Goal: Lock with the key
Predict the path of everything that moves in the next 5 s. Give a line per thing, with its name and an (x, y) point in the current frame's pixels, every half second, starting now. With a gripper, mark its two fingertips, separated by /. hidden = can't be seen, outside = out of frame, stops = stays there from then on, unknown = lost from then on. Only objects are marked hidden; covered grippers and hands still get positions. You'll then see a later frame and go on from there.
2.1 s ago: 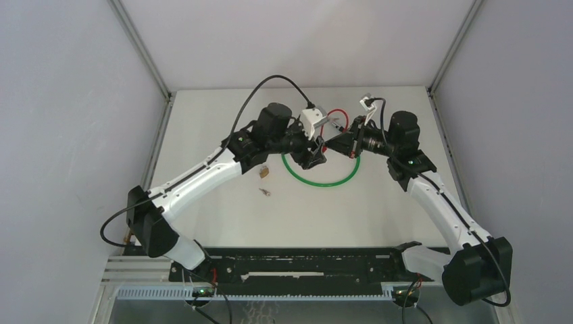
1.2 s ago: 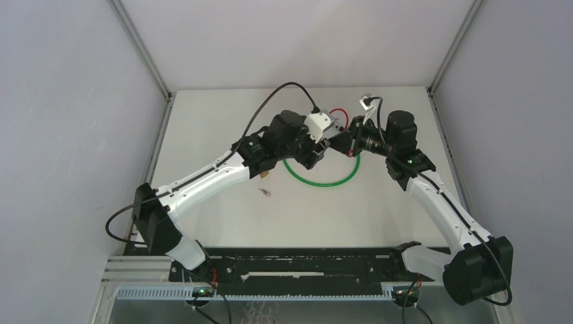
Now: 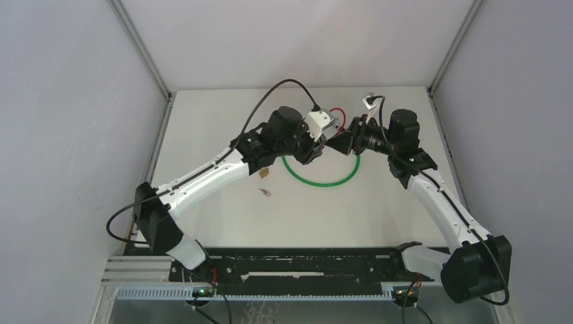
red cable padlock: (331, 130) (316, 126) (320, 153) (319, 158) (318, 159) (317, 160) (315, 160) (314, 158) (313, 148) (316, 147) (325, 156)
left gripper: (321, 154)/(323, 143) (310, 152)/(305, 140) (312, 177)/(311, 163) (311, 181)/(311, 166) (311, 181)/(310, 166) (311, 180)/(310, 166) (310, 180)/(309, 166) (308, 177)/(307, 164) (304, 166)/(302, 155) (306, 161)/(304, 151) (317, 163)/(315, 154)
right gripper: (325, 141)/(327, 145) (335, 134)/(329, 143) (318, 147)/(318, 158) (316, 150)/(317, 158) (315, 152)/(316, 158) (313, 153)/(315, 159) (312, 154)/(313, 160) (315, 151)/(315, 158) (332, 138)/(326, 148) (337, 135)/(331, 146) (327, 144)/(329, 155)

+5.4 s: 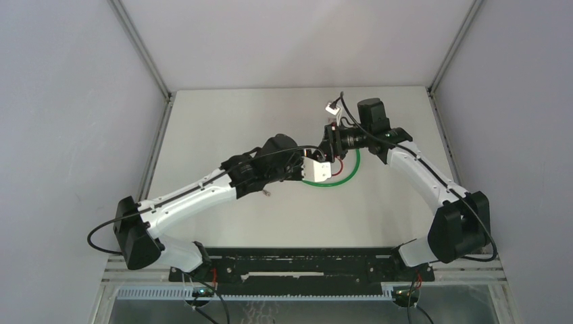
red cable padlock: (331, 163) (331, 166) (330, 170) (329, 173) (330, 173) (330, 172) (328, 175) (326, 177) stops
left gripper: (325, 164)/(322, 156) (324, 167)/(321, 159) (322, 170)/(319, 162) (321, 172)/(318, 164) (322, 171)/(318, 164) (323, 170)/(319, 163) (315, 174)/(313, 161) (307, 178)/(307, 160) (300, 181)/(301, 159) stops
right gripper: (321, 150)/(327, 161) (317, 154)/(325, 163) (313, 159)/(322, 165) (310, 162)/(320, 166) (310, 163)/(318, 166) (311, 162)/(318, 166) (312, 166)/(317, 170) (313, 169)/(317, 173) (314, 172)/(316, 177) stops

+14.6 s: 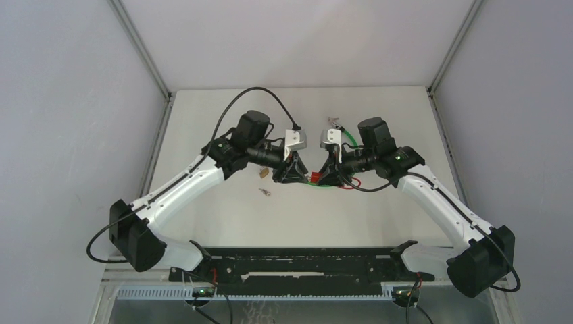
left gripper: (308, 182)/(308, 173) (309, 182)/(309, 174) (308, 180)/(308, 175) (308, 179)/(308, 175) (307, 177)/(307, 173) (305, 174)/(305, 170) (301, 172)/(300, 168) (298, 170)/(297, 166) (301, 171)/(300, 166) (305, 172)/(304, 167) (308, 173)/(307, 168)

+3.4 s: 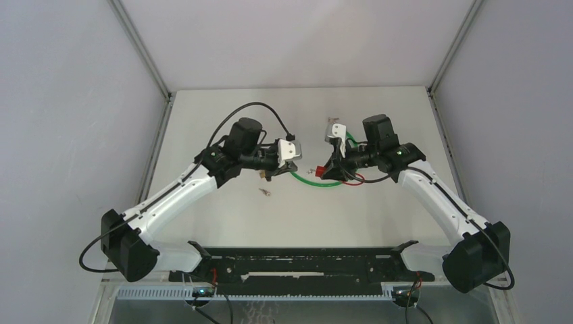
left gripper: (297, 170)/(296, 166) (301, 171)/(300, 166) (304, 172)/(303, 167) (307, 173)/(307, 168) (311, 174)/(311, 169) (314, 174)/(314, 169) (318, 175)/(318, 170) (315, 176)/(315, 171) (313, 177)/(313, 172) (310, 177)/(310, 172) (306, 182)/(305, 176)

